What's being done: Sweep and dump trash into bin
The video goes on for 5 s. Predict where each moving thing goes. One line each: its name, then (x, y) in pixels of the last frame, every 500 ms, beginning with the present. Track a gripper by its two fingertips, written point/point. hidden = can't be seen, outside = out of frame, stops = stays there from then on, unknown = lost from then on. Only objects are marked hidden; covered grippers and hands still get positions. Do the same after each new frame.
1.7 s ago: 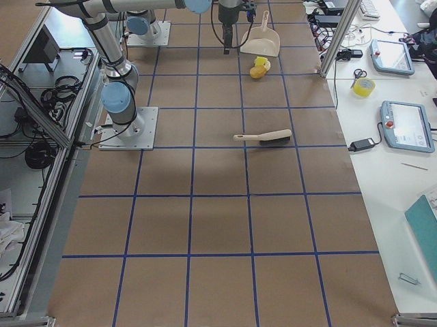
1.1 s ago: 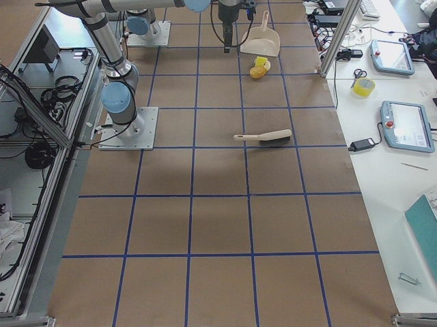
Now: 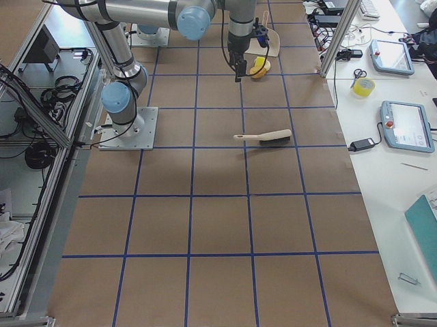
beige hand brush with black bristles: (267, 137) (267, 137) (267, 137) (267, 137) (267, 137) (267, 137) (267, 136) (267, 131) (267, 126) (267, 120) (262, 101)
robot's left gripper: outside outside/(251, 6) (263, 4)/(252, 10) (272, 10)/(259, 13) (272, 17)/(258, 17) (270, 18)/(256, 17) (269, 19)/(257, 19) (268, 21)/(258, 21) stops
robot's right gripper: (233, 70)/(239, 85) (235, 99)/(243, 114) (239, 117)/(246, 133) (245, 129)/(251, 145) (245, 129)/(250, 145) (244, 132)/(249, 147) (243, 135)/(247, 146) (244, 138)/(246, 144) (245, 136)/(246, 140) (245, 116)/(246, 121) (240, 93)/(240, 97)

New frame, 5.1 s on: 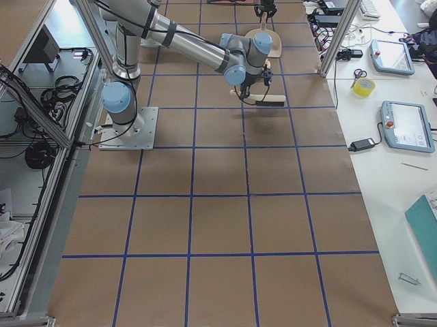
beige hand brush with black bristles: (262, 99) (258, 89) (254, 79) (250, 70) (254, 60) (253, 53) (251, 46) (249, 39) (250, 43) (255, 65) (260, 89)
beige dustpan: (263, 42) (263, 42) (262, 43) (262, 44) (263, 45) (263, 45) (262, 45) (262, 45) (264, 43) (264, 29) (264, 12)
yellow and green sponge: hidden hidden hidden (262, 61) (266, 53) (268, 49) (270, 47) (271, 45) (272, 43) hidden hidden
orange potato-shaped piece: hidden hidden hidden (259, 66) (260, 57) (261, 52) (260, 48) (260, 44) (262, 40) (261, 26) (259, 10)
pale curved bread piece: (266, 66) (267, 66) (267, 65) (267, 65) (271, 57) (272, 55) (272, 54) (272, 53) (275, 50) (274, 33) (272, 14)
robot's left gripper: (265, 24)/(261, 23) (265, 25)/(261, 25) (265, 26)/(261, 26) (266, 25)/(261, 25) (267, 25)/(262, 25) (267, 25)/(262, 25) (267, 25)/(262, 25) (267, 25)/(262, 25) (267, 25)/(262, 25) (267, 18)/(262, 18) outside
robot's right gripper: (240, 91)/(239, 95) (233, 79)/(232, 82) (229, 73)/(228, 76) (230, 65)/(229, 69) (233, 56)/(232, 59) (234, 44)/(234, 47) (232, 36)/(231, 39) (227, 33)/(226, 36) (226, 36)/(225, 39) (233, 55)/(232, 58) (239, 82)/(239, 85)

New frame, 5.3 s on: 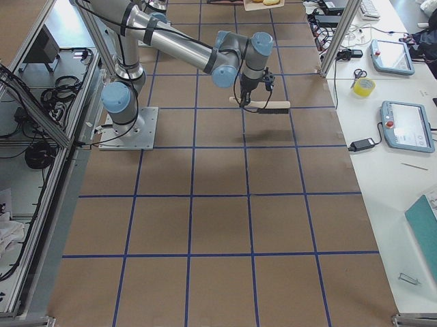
beige hand brush with black bristles: (264, 106) (265, 117) (266, 128) (267, 135) stops
robot's right gripper: (241, 102)/(241, 106) (244, 120)/(244, 125) (245, 129)/(245, 133) (245, 132)/(245, 136) (246, 134)/(246, 138) (250, 127)/(250, 140) (250, 104)/(251, 119) (239, 82)/(240, 98) (237, 63)/(239, 77) (233, 51)/(236, 64) (229, 49)/(231, 62)

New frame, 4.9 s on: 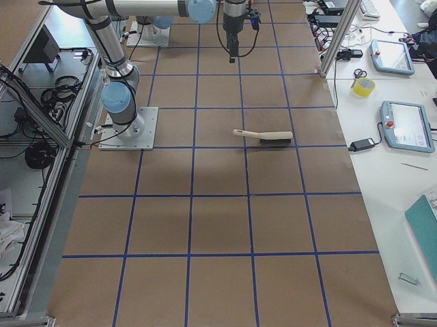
beige dustpan: hidden hidden hidden hidden hidden (265, 9) (267, 19) (269, 29) (269, 36) (267, 37) (266, 39)
robot's left gripper: outside outside outside outside outside outside (269, 11)/(264, 11) (269, 17)/(265, 17) (267, 21)/(263, 21) stops

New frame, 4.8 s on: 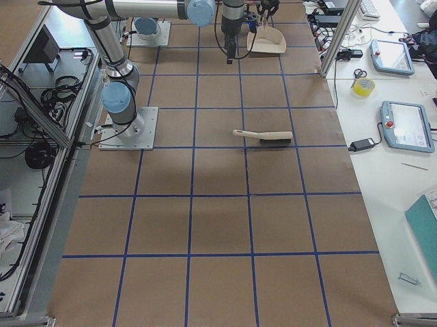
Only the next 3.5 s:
robot's left gripper: (266, 22)/(261, 22) (268, 22)/(260, 22) (271, 17)/(261, 17) (270, 9)/(259, 12) outside/(252, 1) outside outside outside

